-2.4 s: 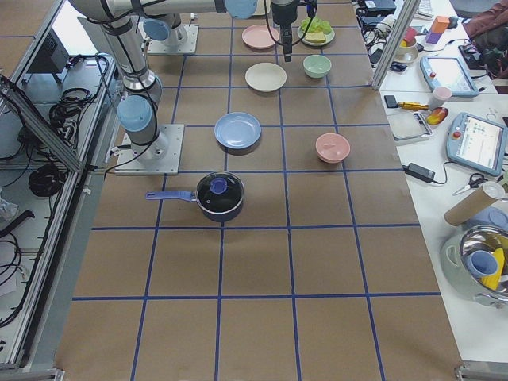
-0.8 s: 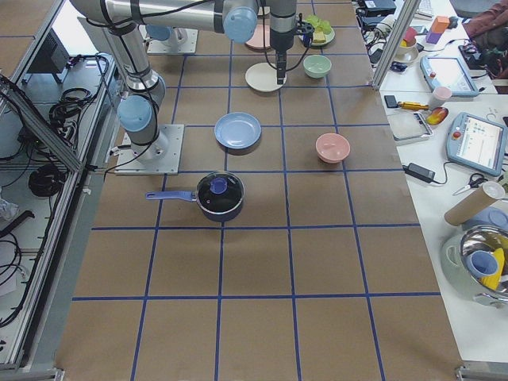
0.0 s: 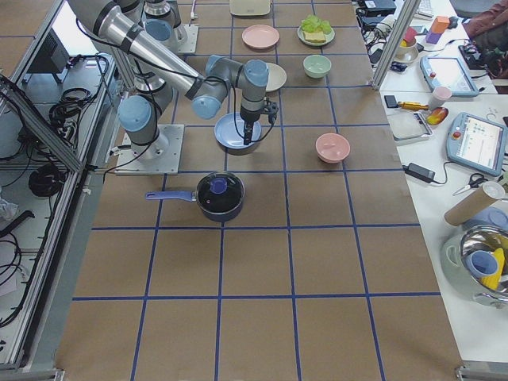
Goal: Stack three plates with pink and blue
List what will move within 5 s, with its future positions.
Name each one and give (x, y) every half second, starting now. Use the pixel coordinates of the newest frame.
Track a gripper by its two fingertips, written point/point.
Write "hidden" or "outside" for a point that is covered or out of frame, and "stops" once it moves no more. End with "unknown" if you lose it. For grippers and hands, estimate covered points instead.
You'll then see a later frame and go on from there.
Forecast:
blue plate: (237, 130) (237, 130) (237, 130) (240, 131) (242, 131) (245, 132) (253, 127) (263, 122) (269, 119) (274, 117) (278, 111)
pink plate: (260, 36) (260, 36) (260, 36) (263, 38) (266, 40) (269, 42) (270, 46) (266, 59) (265, 67) (266, 72) (266, 76)
robot's left gripper: outside (270, 15)/(269, 25) (264, 32)/(262, 43) (260, 44)/(259, 50) (263, 46)/(262, 48) (269, 47)/(269, 48) (272, 51)/(272, 51) (267, 68)/(267, 68) (265, 75)/(265, 77) (270, 63)/(270, 72) (274, 33)/(272, 46)
robot's right gripper: (248, 126)/(247, 143) (239, 138)/(238, 155) (236, 140)/(235, 157) (238, 149)/(237, 155) (240, 150)/(240, 151) (245, 148)/(245, 150) (254, 143)/(254, 144) (264, 137)/(264, 139) (271, 139)/(271, 140) (275, 140)/(275, 141) (276, 124)/(276, 125)

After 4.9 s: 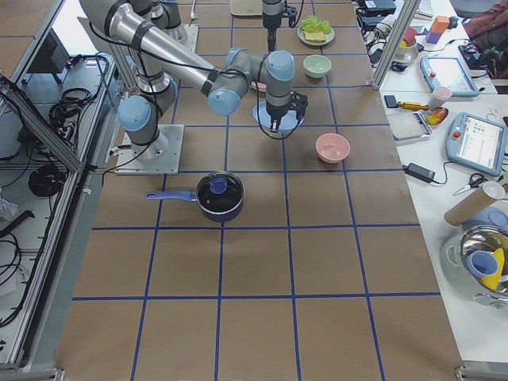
blue plate: (278, 115) (278, 97) (278, 80) (275, 78) (271, 75) (268, 73) stops
robot's left gripper: (274, 41)/(273, 54) (271, 8)/(271, 19) outside/(269, 2) outside/(269, 0) outside/(269, 0) outside outside outside outside outside outside
robot's right gripper: (276, 131)/(276, 132) (276, 104)/(276, 105) (273, 89)/(273, 89) (267, 83)/(267, 83) (264, 80)/(264, 81) (264, 81)/(264, 82) (277, 72)/(273, 81) (301, 67)/(299, 82) (307, 64)/(308, 80) (290, 49)/(289, 65) (281, 50)/(279, 66)

